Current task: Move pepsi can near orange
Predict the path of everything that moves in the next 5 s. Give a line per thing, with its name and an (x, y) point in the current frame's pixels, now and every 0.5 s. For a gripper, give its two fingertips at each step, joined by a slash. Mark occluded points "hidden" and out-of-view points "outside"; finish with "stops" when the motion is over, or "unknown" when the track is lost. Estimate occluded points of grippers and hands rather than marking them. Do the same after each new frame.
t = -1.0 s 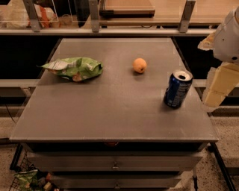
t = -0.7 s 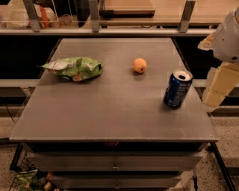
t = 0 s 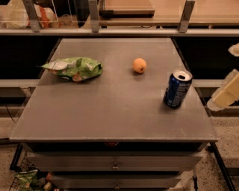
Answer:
blue pepsi can: (178, 89) (178, 89) (178, 89) (178, 89) (178, 89) (178, 89) (178, 86) (179, 82) (184, 79) (189, 69) (186, 59)
robot gripper: (211, 107)/(230, 50) (207, 103)/(237, 59) (200, 98)/(229, 62) (193, 96)/(218, 62) (184, 95)/(204, 60) (175, 96)/(192, 62) (171, 93)/(186, 67) (173, 87)/(185, 71) (178, 84)/(190, 68) (183, 73)/(194, 60) (180, 62)/(191, 51)

